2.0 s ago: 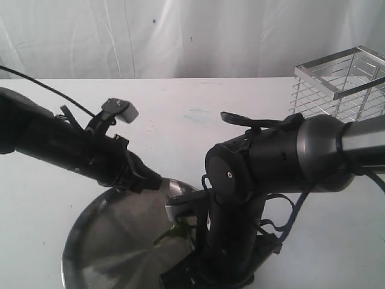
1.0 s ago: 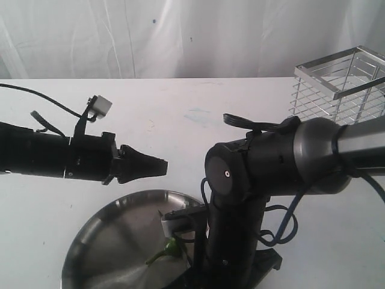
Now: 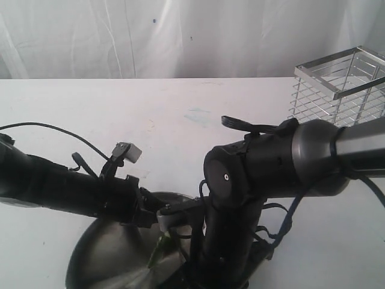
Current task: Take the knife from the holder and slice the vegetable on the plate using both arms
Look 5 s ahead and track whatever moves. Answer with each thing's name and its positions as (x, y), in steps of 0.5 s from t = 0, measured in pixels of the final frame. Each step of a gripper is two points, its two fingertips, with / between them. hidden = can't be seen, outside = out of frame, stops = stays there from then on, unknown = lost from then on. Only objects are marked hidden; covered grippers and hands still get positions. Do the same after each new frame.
round steel plate: (153, 265) (177, 262) (180, 263) (182, 264) (182, 264) (180, 258) (159, 229) (149, 218) stops
black knife: (186, 257) (194, 248) (192, 240) (190, 233) (196, 231) (200, 224) (196, 219) (192, 215) (188, 214) (191, 213) (194, 212)
green chili pepper with stem: (162, 246) (175, 242) (177, 236) (177, 233) (173, 234) (175, 229) (160, 202) (152, 192) (148, 192) (150, 192) (151, 192)
green chili slice: hidden hidden hidden (170, 212) (174, 212) (179, 206) (177, 202) (173, 197) (167, 198) (169, 199) (172, 200)
robot's left gripper: (181, 220)/(182, 220) (180, 231)/(181, 232) (171, 193)/(172, 193) (135, 199)/(137, 200) (109, 217)/(130, 220) (117, 244)/(128, 244) (100, 189)/(106, 190) (88, 163)/(105, 169) (129, 140)/(133, 140) (169, 144)/(170, 144) (176, 185)/(177, 185)
robot's right gripper: outside outside outside (210, 286)/(221, 278) (224, 278)/(234, 270) (225, 275)/(235, 267) (225, 275)/(235, 267) (214, 264)/(224, 257) (213, 262)/(222, 253) (218, 258)/(227, 249) (223, 254)/(231, 245)

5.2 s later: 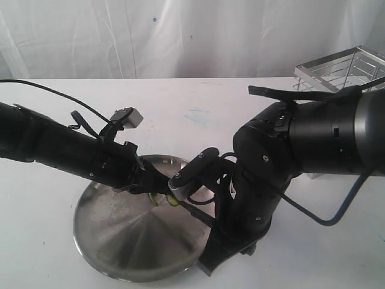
round steel plate: (148, 218) (148, 218) (148, 218) (148, 218) (148, 218) (148, 218) (148, 218) (148, 218) (148, 218) (151, 215) (157, 210)
black knife: (196, 212) (196, 208) (197, 213) (193, 216) (191, 211) (208, 195) (233, 173) (233, 172) (234, 173) (235, 166) (236, 154)
green chili pepper with stem: (152, 192) (152, 192) (152, 193) (152, 193) (152, 193) hidden (155, 187) (155, 187) (155, 187) (163, 182) (177, 172)
green chili slice: (173, 200) (174, 199) (177, 206) (170, 210) (167, 207) (179, 200) (179, 197) (179, 197) (179, 197) (182, 195) (187, 192)
robot's left gripper: (174, 186)/(175, 186) (182, 176)/(183, 176) (184, 194)/(185, 195) (179, 194)/(181, 195) (179, 195)/(180, 196) (187, 178)/(188, 178) (145, 172)/(146, 173) (130, 181)/(153, 179) (146, 179)/(174, 171) (163, 172)/(173, 169) (177, 141)/(184, 150)
robot's right gripper: (228, 251)/(235, 241) (233, 245)/(239, 235) (233, 245)/(239, 235) (233, 245)/(238, 235) (225, 231)/(230, 220) (241, 221)/(246, 209) (260, 202)/(268, 193) (259, 201)/(267, 192) (258, 201)/(267, 192) (262, 192)/(271, 184) (262, 185)/(272, 177)

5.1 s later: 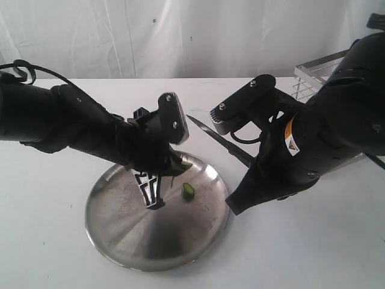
round steel plate: (158, 210) (158, 210) (158, 209) (161, 198) (164, 185) (166, 177) (167, 174) stops
black knife: (236, 152) (227, 147) (227, 152) (226, 154) (225, 154) (224, 156) (225, 160) (217, 172) (192, 188) (171, 193) (171, 193)
green chili pepper with stem: (180, 170) (106, 168) (123, 219) (137, 222) (144, 208) (148, 199) (150, 195) (150, 192) stops
green chili slice: (188, 191) (188, 191) (189, 190) (189, 180) (189, 168) (190, 159) (190, 157) (190, 156) hidden hidden hidden
robot's left gripper: (180, 154)/(184, 165) (84, 153)/(93, 157) (138, 208)/(137, 219) (147, 204)/(147, 214) (151, 183)/(151, 192) (154, 177)/(153, 185) (156, 166)/(155, 184) (143, 129)/(149, 155) (113, 115)/(115, 116) (152, 120)/(153, 120) (158, 139)/(159, 138)
robot's right gripper: (261, 187)/(271, 179) (249, 182)/(260, 174) (249, 188)/(260, 180) (249, 189)/(259, 181) (246, 186)/(256, 179) (248, 200)/(258, 193) (244, 197)/(254, 190) (244, 201)/(255, 194) (191, 213)/(202, 208) (187, 224)/(196, 218) (187, 225)/(196, 219)

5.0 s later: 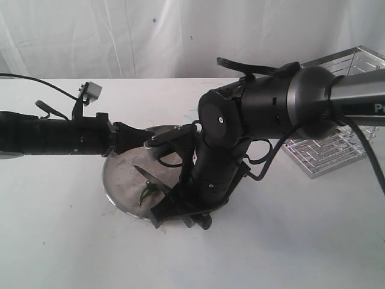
black knife: (171, 193) (171, 193) (170, 196) (170, 194) (169, 189) (169, 185) (164, 191) (159, 196) (156, 198) (156, 202) (157, 212)
robot's left gripper: (158, 139)/(159, 138) (167, 156)/(168, 156) (160, 174)/(161, 175) (160, 173)/(161, 173) (163, 158)/(164, 158) (163, 156)/(164, 157) (163, 156)/(164, 157) (160, 157)/(161, 158) (159, 157)/(161, 158) (162, 170)/(163, 170) (162, 175)/(163, 175)
robot's right gripper: (187, 225)/(196, 219) (186, 224)/(195, 218) (186, 225)/(196, 219) (186, 224)/(196, 218) (186, 218)/(196, 212) (186, 213)/(195, 208) (182, 215)/(192, 209) (174, 228)/(185, 222) (170, 229)/(181, 224) (170, 232)/(181, 227) (175, 246)/(185, 241)

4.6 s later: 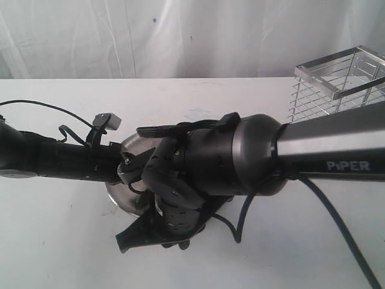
round steel plate: (170, 173) (170, 172) (170, 173) (170, 173) (171, 176) (166, 187) (165, 190) (164, 190) (165, 193) (168, 199) (168, 201)
black knife: (156, 205) (158, 214) (162, 217) (166, 220) (172, 220) (179, 235) (180, 237) (179, 237) (181, 241) (186, 252) (192, 256)
green chili pepper with stem: (147, 197) hidden hidden (149, 205) (152, 207) (152, 220) (153, 221) (153, 222) (153, 226) (151, 237) (151, 241)
robot's left gripper: (162, 173)/(163, 173) (162, 175)/(163, 175) (163, 175)/(164, 175) (162, 174)/(163, 174) (165, 188)/(166, 188) (166, 201)/(167, 200) (163, 179)/(164, 179) (162, 195)/(163, 195) (164, 208)/(165, 208) (161, 223)/(163, 223) (164, 221)/(165, 221)
robot's right gripper: (171, 237)/(182, 231) (176, 247)/(187, 242) (186, 254)/(197, 248) (188, 258)/(198, 251) (198, 260)/(208, 253) (206, 283)/(216, 274) (209, 287)/(218, 278) (208, 287)/(218, 278) (205, 287)/(215, 279) outside/(231, 288) outside

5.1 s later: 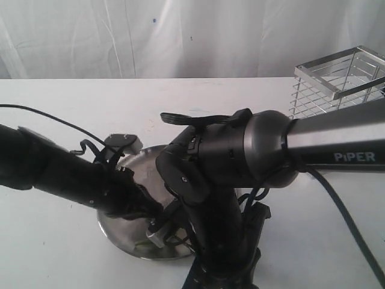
black knife: (194, 256) (187, 207) (179, 194) stops
green chili slice: (179, 235) hidden (182, 219) (189, 221) stops
robot's left gripper: (163, 211)/(164, 212) (120, 134)/(122, 134) (120, 133)/(122, 133) (78, 87)/(80, 87) outside outside outside outside outside outside outside
robot's right gripper: outside/(245, 288) (240, 259)/(247, 248) (197, 211)/(209, 199) (236, 79)/(236, 79) outside outside outside outside stops

